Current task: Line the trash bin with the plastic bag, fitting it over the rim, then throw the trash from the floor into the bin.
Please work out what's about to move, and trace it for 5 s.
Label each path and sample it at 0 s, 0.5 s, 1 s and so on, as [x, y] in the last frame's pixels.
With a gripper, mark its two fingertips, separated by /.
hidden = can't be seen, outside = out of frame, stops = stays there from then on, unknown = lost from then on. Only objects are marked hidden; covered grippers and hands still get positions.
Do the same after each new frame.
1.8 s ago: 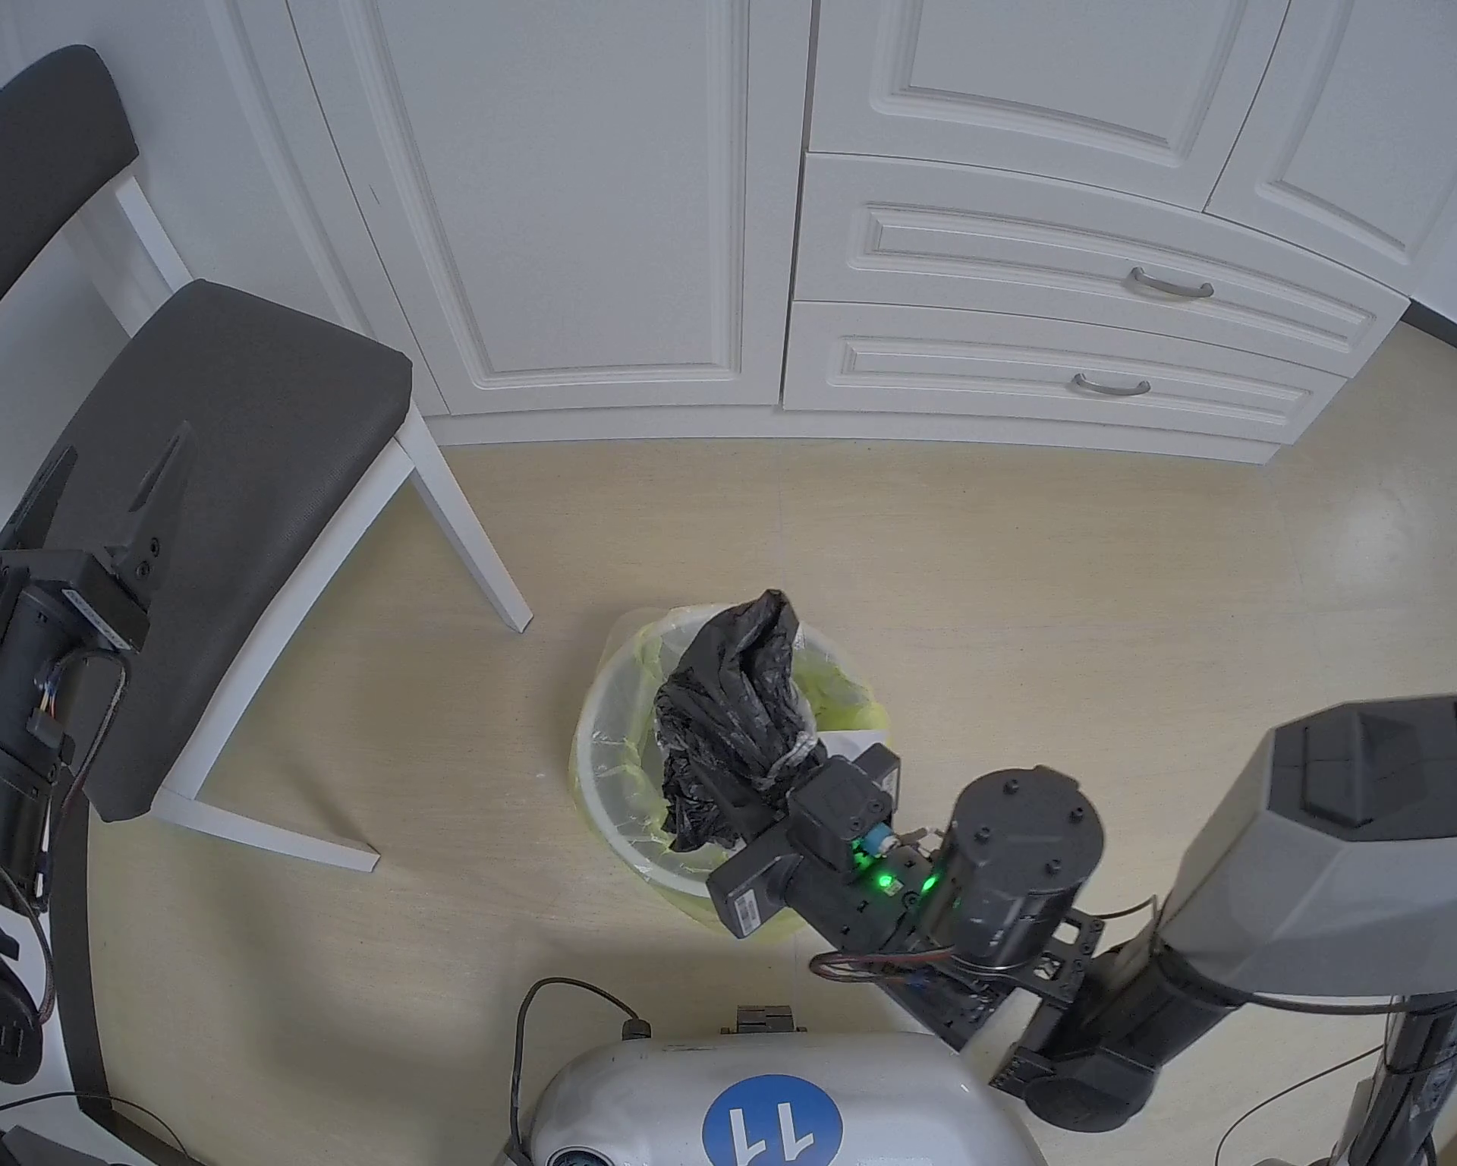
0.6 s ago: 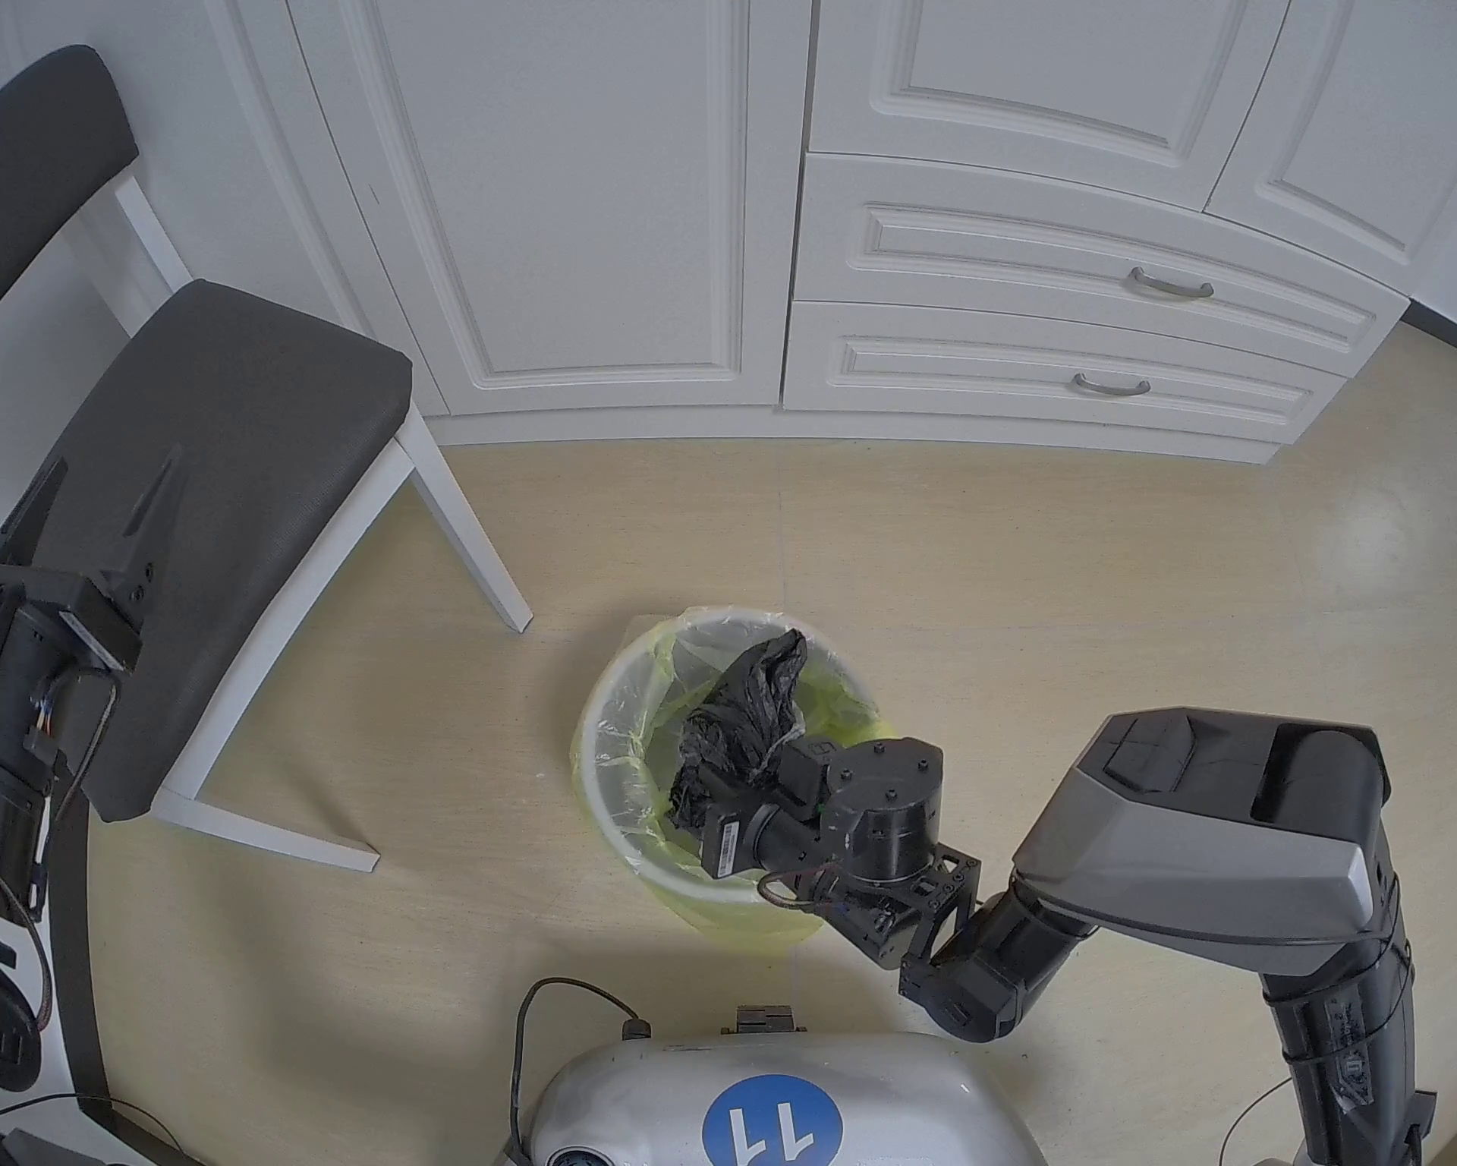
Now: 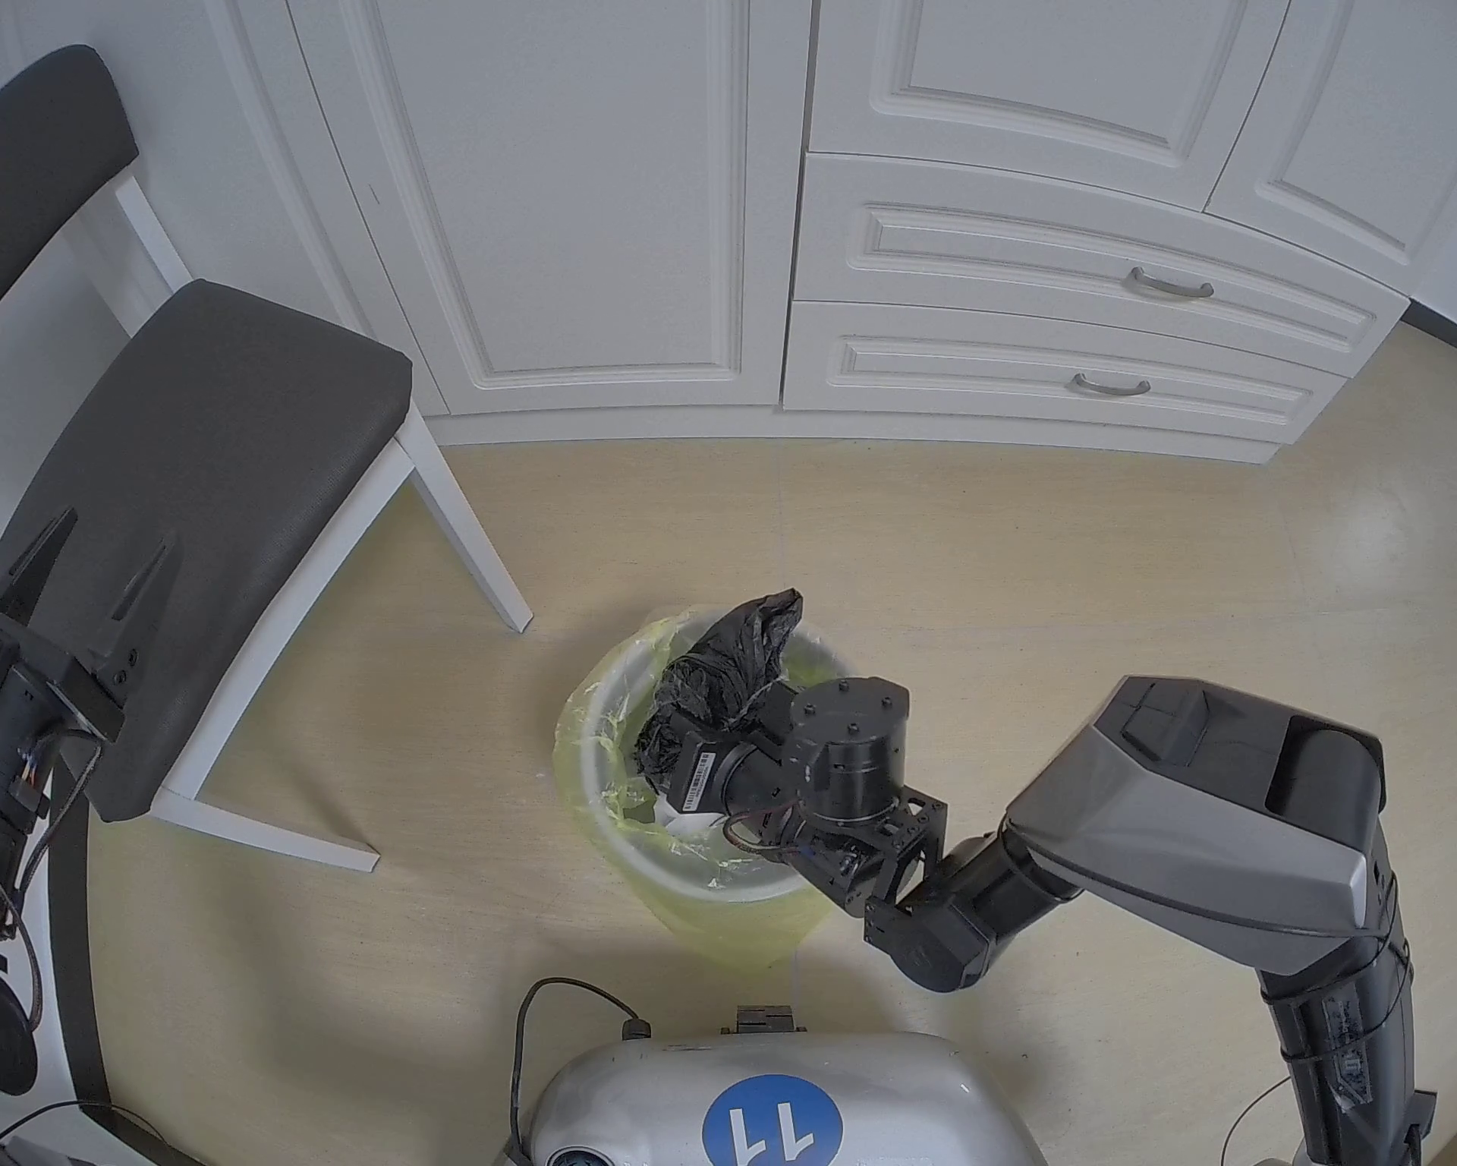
crumpled black plastic bag with white label: [717, 715] [736, 688] [758, 638] [739, 635] [718, 665] [724, 674] [721, 698] [714, 727] [715, 728] [744, 660] [739, 641]
robot's left gripper: [71, 518]/[169, 542] [62, 523]/[152, 541] [49, 517]/[137, 528] [46, 517]/[133, 528] [34, 522]/[118, 527] [37, 524]/[120, 528] [34, 520]/[117, 524] [34, 518]/[117, 521] [38, 520]/[121, 522] [38, 525]/[121, 528] [37, 616]/[121, 620]
robot's right gripper: [677, 724]/[686, 724] [692, 709]/[701, 709] [733, 642]/[742, 642] [695, 637]/[704, 637] [681, 676]/[689, 677] [687, 684]/[695, 684] [673, 701]/[681, 699] [667, 762]/[676, 760] [682, 760]/[690, 758] [723, 678]/[731, 677] [711, 697]/[721, 693]

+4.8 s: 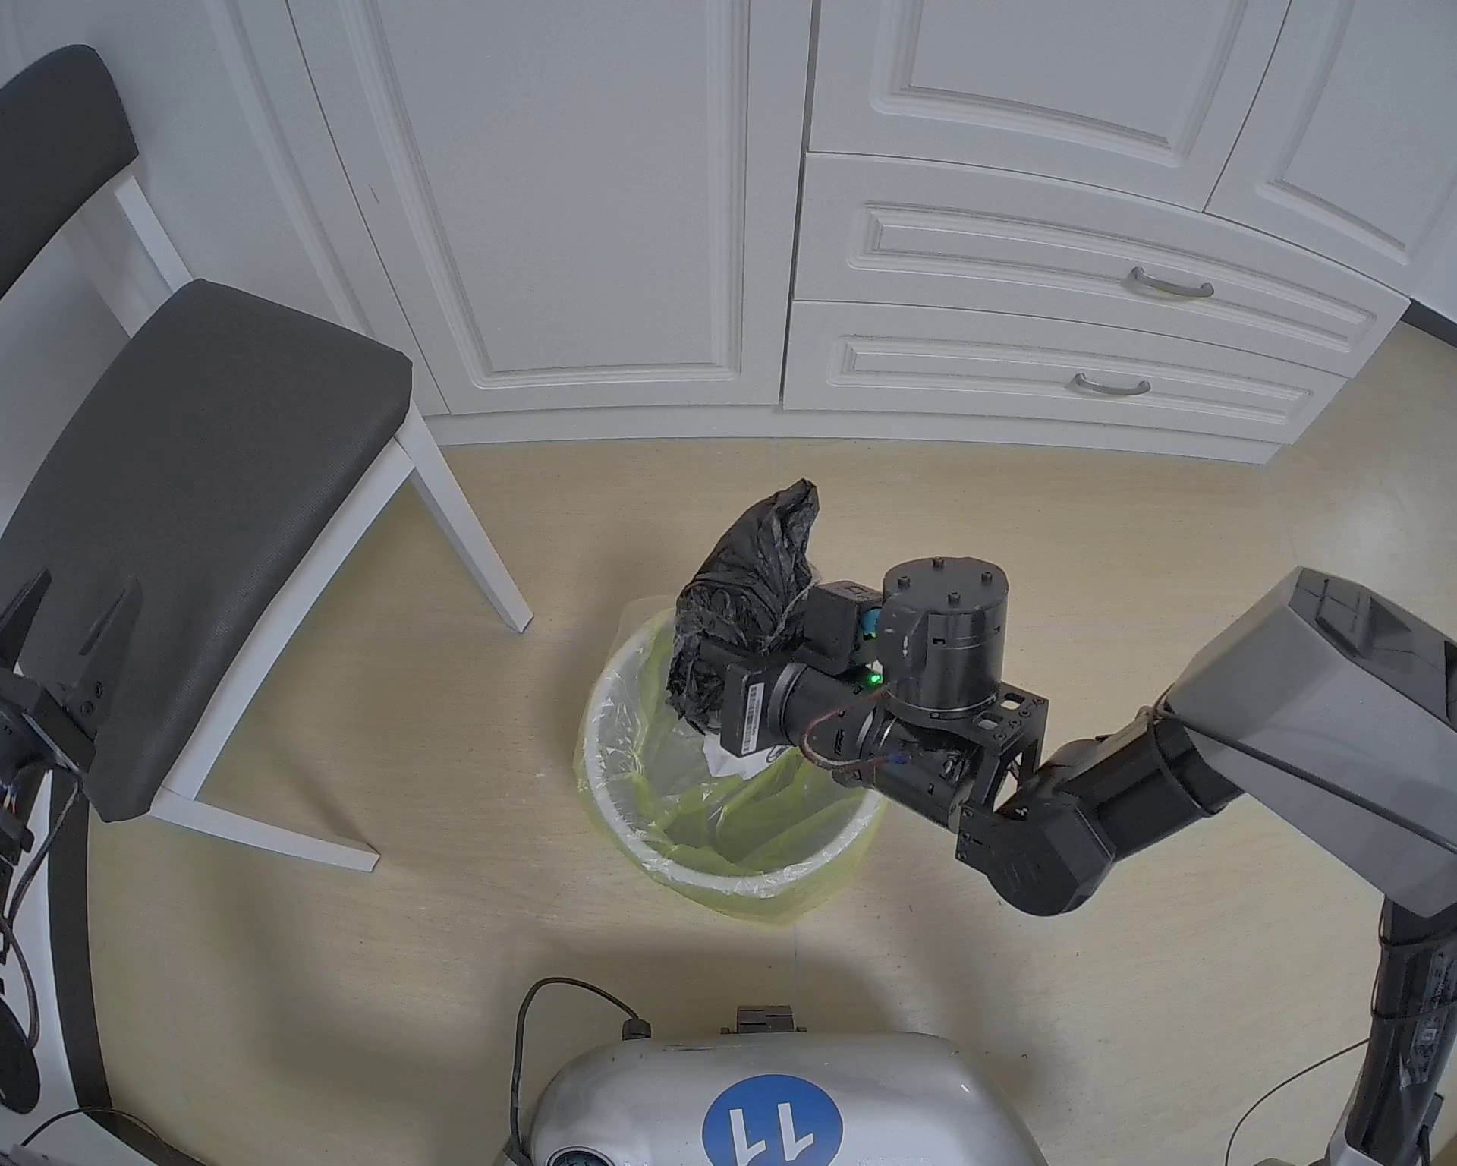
crumpled black plastic bag with white label: [744, 622] [730, 670] [716, 719] [727, 716] [727, 736] [710, 784] [698, 785] [688, 772] stops
robot's left gripper: [43, 578]/[128, 587] [29, 624]/[103, 616] [21, 606]/[95, 597] [17, 596]/[89, 586] [14, 596]/[86, 588] [9, 592]/[80, 584] [8, 598]/[79, 591] [31, 662]/[112, 663] [32, 712]/[129, 730] [2, 588]/[98, 608] outside/[33, 383]
robot's right gripper: [707, 652]/[716, 649] [701, 722]/[710, 717] [672, 759]/[680, 755] [704, 742]/[711, 737] [686, 780]/[692, 775] [655, 805]/[720, 748] [651, 805]/[719, 745] [748, 654]/[819, 607] [1111, 413]/[1187, 433] [1218, 495]/[1306, 514] [1305, 350]/[1390, 382]

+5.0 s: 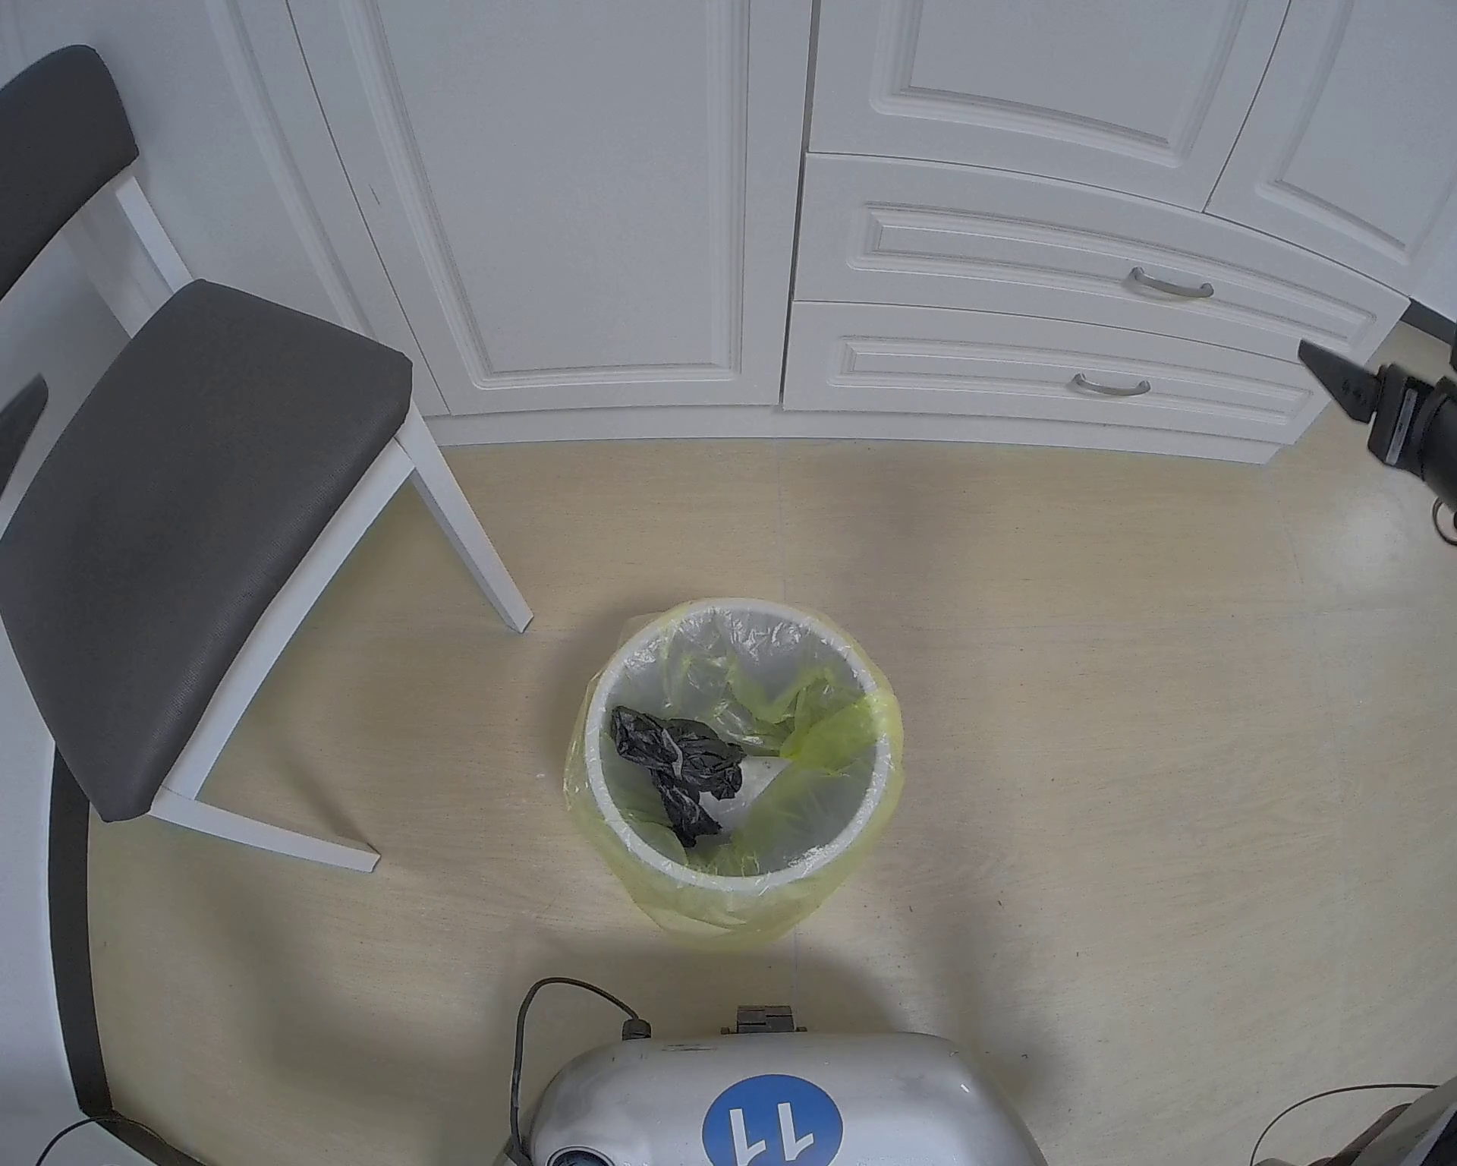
robot's left gripper: outside/[33, 383] outside outside outside outside outside outside outside outside outside outside/[67, 953]
robot's right gripper: [1305, 350]/[1390, 382] [1411, 195]/outside outside outside stops

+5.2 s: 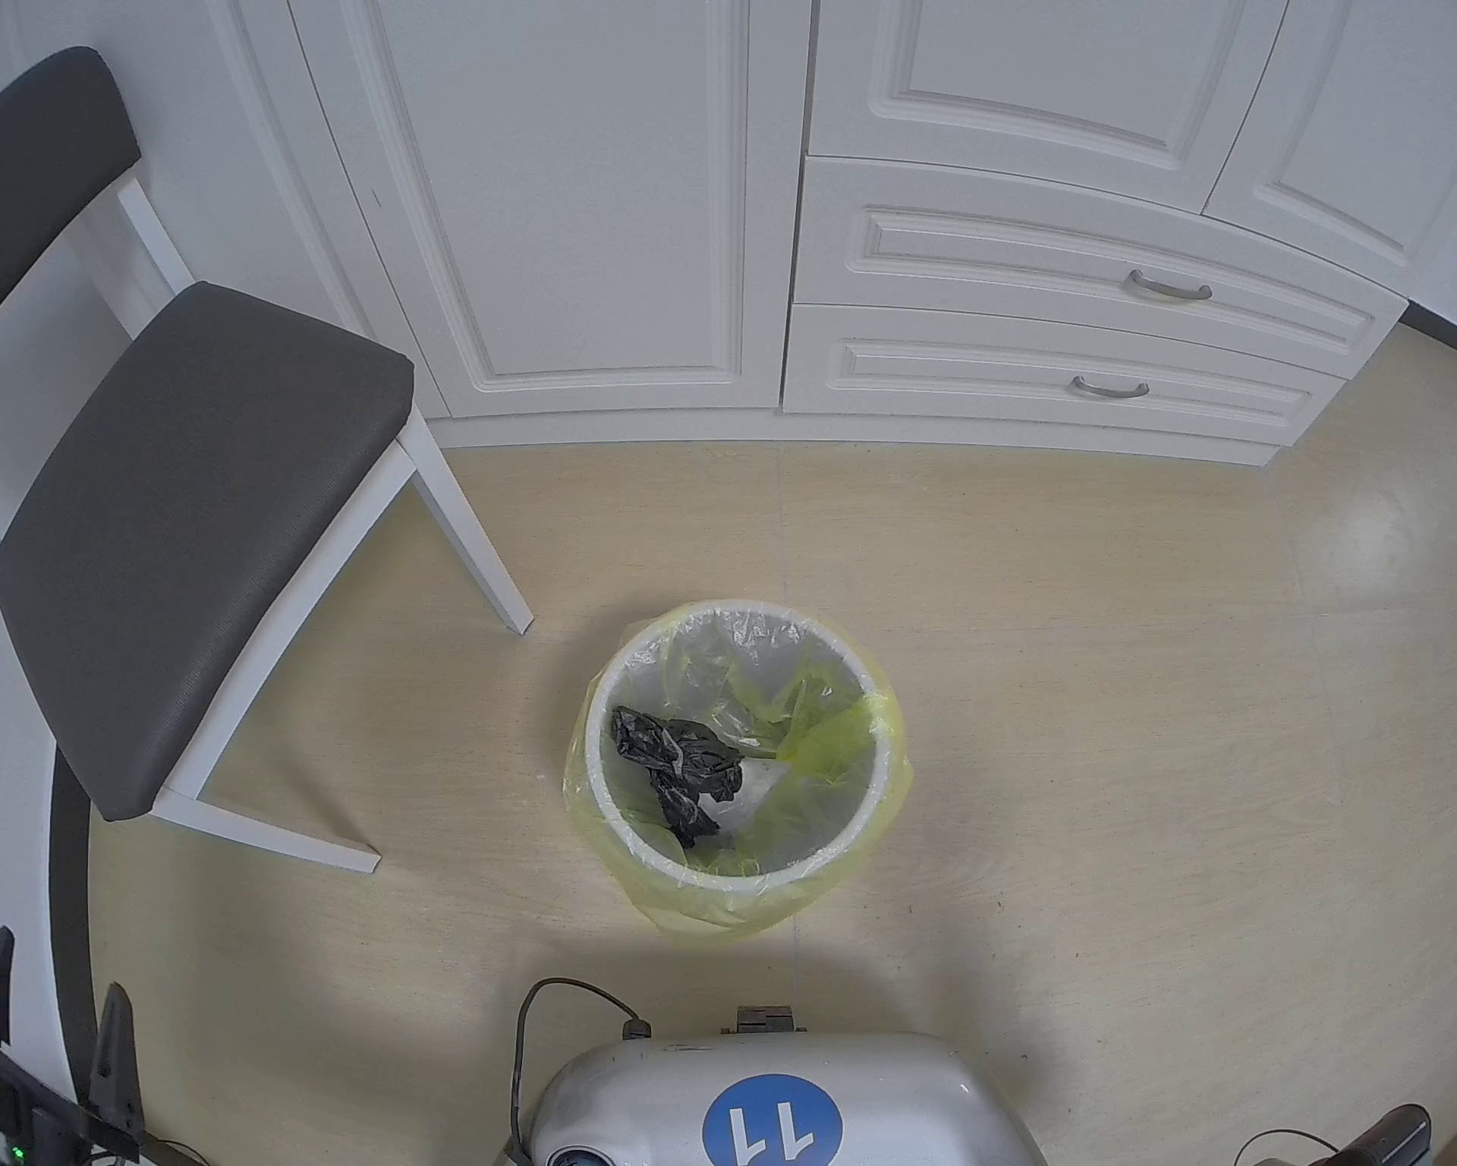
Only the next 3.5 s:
robot's left gripper: [9, 936]/[116, 989] [39, 966]/[140, 1009] [19, 962]/[120, 996] [45, 965]/[152, 1019] [74, 985]/[181, 1044] stops
robot's right gripper: outside outside [1433, 915]/outside [1372, 974]/[1455, 919] [1385, 961]/outside [1350, 998]/[1430, 944] [1359, 989]/[1437, 941] [1358, 989]/[1436, 941]

